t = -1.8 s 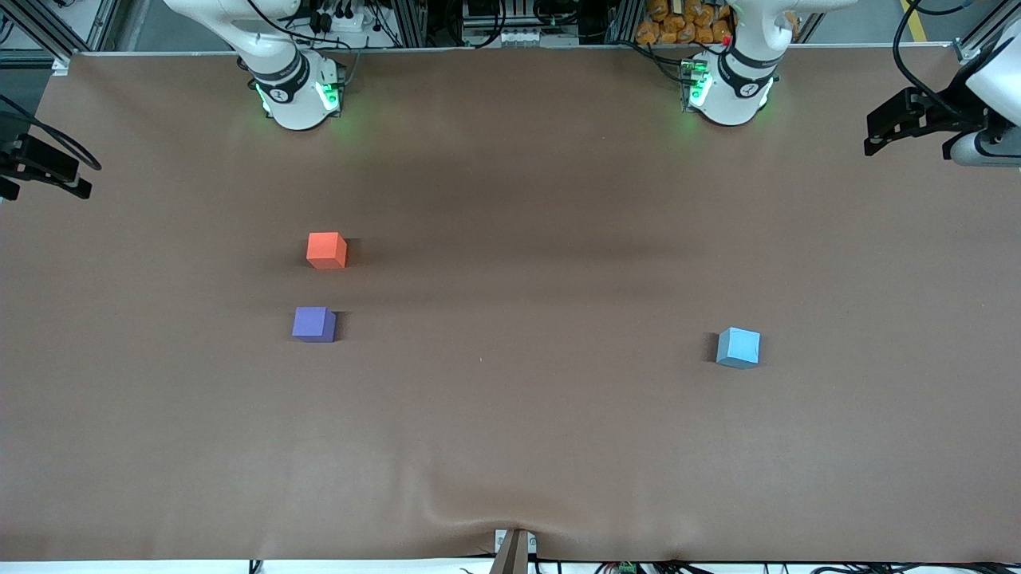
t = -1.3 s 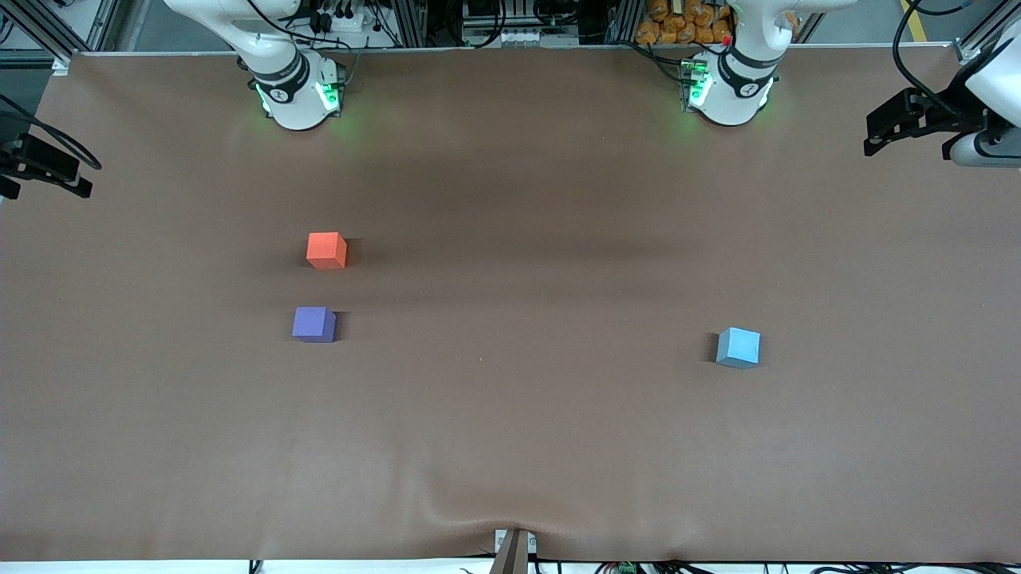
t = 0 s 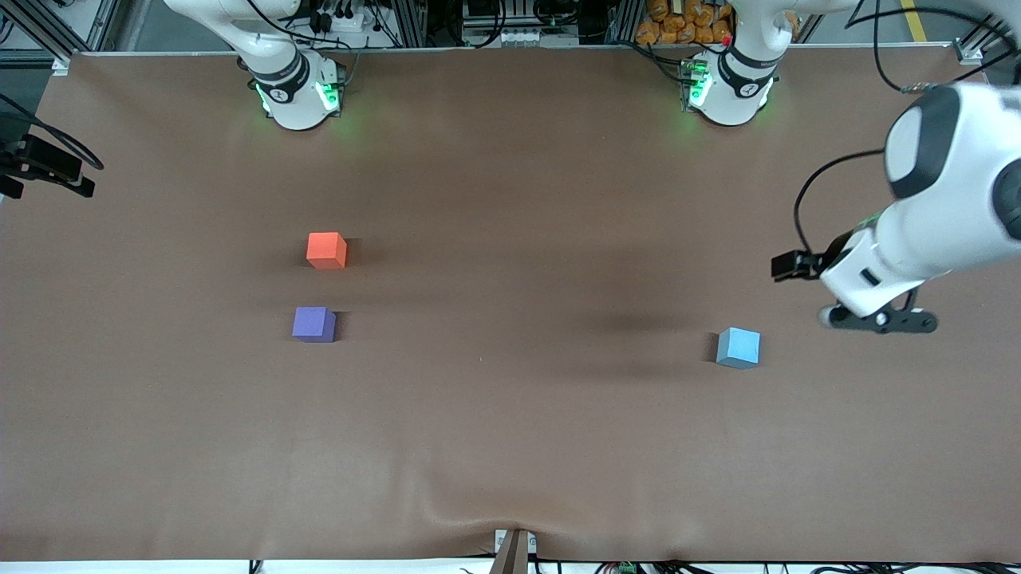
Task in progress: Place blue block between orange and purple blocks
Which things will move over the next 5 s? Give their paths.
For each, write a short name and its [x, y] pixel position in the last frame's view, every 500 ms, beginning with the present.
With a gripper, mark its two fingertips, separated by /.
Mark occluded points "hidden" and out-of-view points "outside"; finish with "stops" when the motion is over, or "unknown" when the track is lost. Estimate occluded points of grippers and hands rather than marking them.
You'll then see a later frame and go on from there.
light blue block: [737, 348] [737, 348] [737, 348] [737, 348] [737, 348] [736, 348] [738, 352] [741, 359] [733, 356] [688, 325] [600, 267]
robot's left gripper: [778, 277]/[835, 280] [747, 304]/[798, 307] [726, 326]/[772, 330] [719, 344]/[764, 350] [713, 344]/[756, 350] [720, 347]/[746, 351] [721, 351]/[747, 355] [727, 358]/[754, 362] [729, 361]/[758, 366] [705, 335]/[735, 339] [589, 261]/[618, 264]
robot's right gripper: [24, 192]/[90, 191] [24, 191]/[90, 190] [24, 191]/[90, 190] [24, 191]/[90, 190] [24, 191]/[90, 190] [24, 191]/[90, 190] [24, 191]/[90, 190] [22, 191]/[88, 190] [18, 195]/[84, 195] [15, 204]/[82, 203] [17, 220]/[84, 219]

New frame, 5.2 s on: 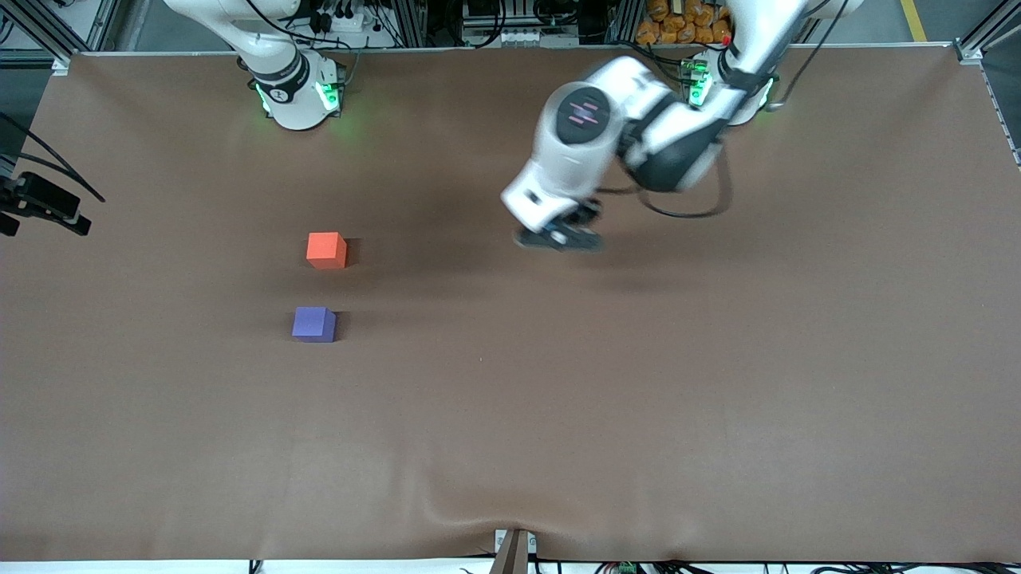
light blue block: [544, 230] [483, 206] [459, 219] [456, 223] stops
robot's left gripper: [535, 223]/[563, 225] [467, 207]/[492, 206] [445, 214]/[467, 212] [439, 223]/[461, 220] [435, 225]/[464, 222] [416, 227]/[457, 223] [430, 228]/[478, 220] [522, 270]/[574, 255] [647, 297]/[704, 284] [741, 250]/[800, 246] [803, 192]/[862, 192]
robot's right gripper: [18, 230]/[85, 230] [22, 243]/[89, 242] [9, 246]/[77, 247] [70, 257]/[130, 256] [169, 246]/[225, 246] [179, 244]/[234, 245] [209, 240]/[263, 239] [303, 239]/[355, 237] [395, 235]/[441, 226] [428, 229]/[469, 222] [431, 228]/[471, 225]

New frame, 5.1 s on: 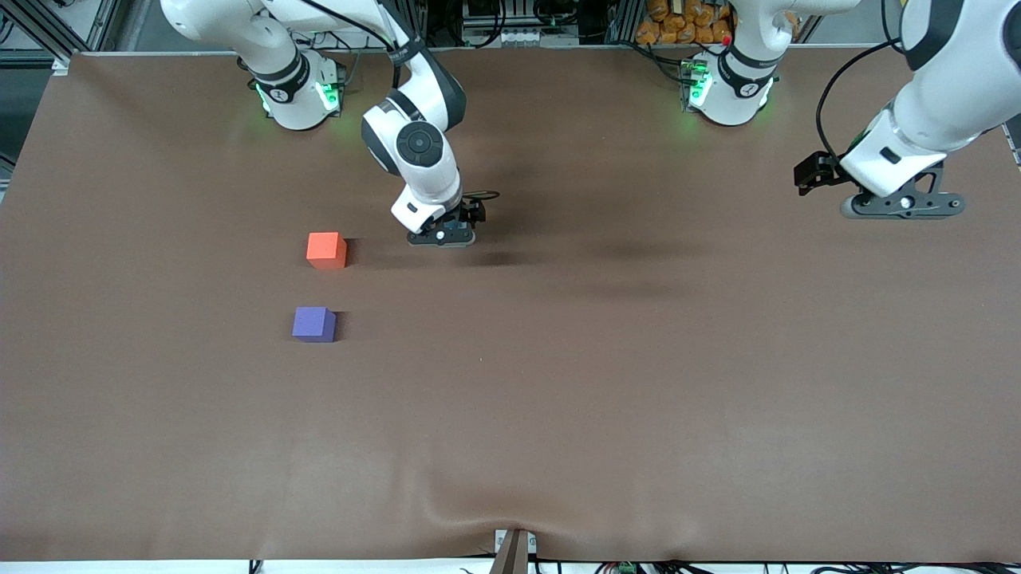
light blue block: [451, 230] [454, 232] [425, 251] [354, 285] [328, 281] [312, 280] [316, 282] stops
robot's left gripper: [803, 191]/[863, 191] [844, 206]/[909, 206] [839, 192]/[907, 197] [859, 182]/[928, 185] [881, 180]/[951, 180] [878, 175]/[947, 176] [864, 181]/[931, 183] [861, 192]/[929, 196] stops
robot's right gripper: [431, 227]/[471, 225] [445, 224]/[469, 224] [416, 244]/[440, 247] [333, 278]/[356, 281] [305, 273]/[327, 275] [297, 273]/[319, 274] [301, 277]/[322, 278] [303, 281]/[324, 281] [307, 283]/[327, 284] [303, 283]/[330, 283] [277, 280]/[320, 281]

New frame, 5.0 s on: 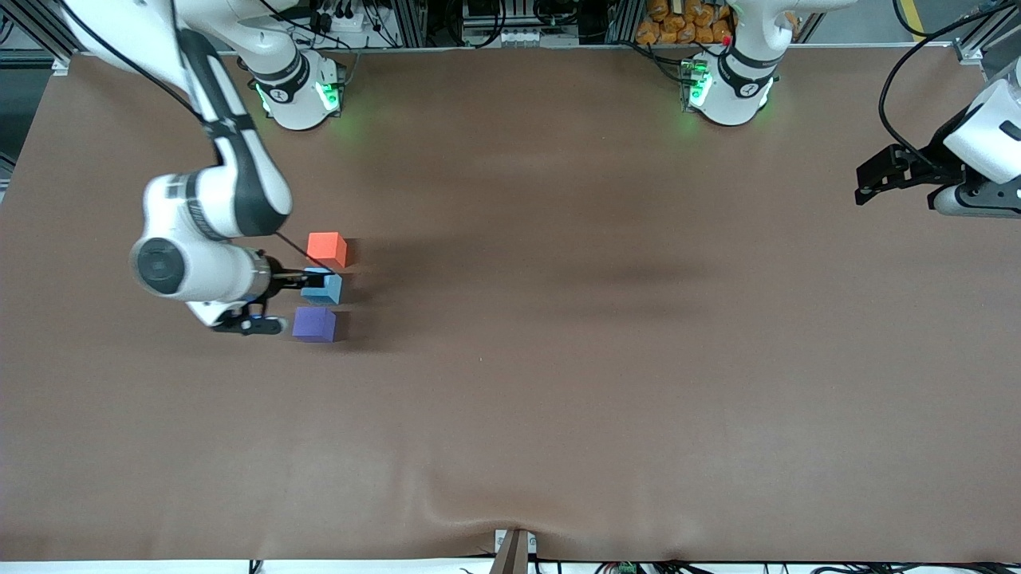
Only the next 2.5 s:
robot's right gripper: [276, 280]/[319, 282] [158, 291]/[208, 291] [71, 263]/[134, 264] [20, 203]/[90, 206] [10, 190]/[81, 193] [11, 194]/[81, 196]

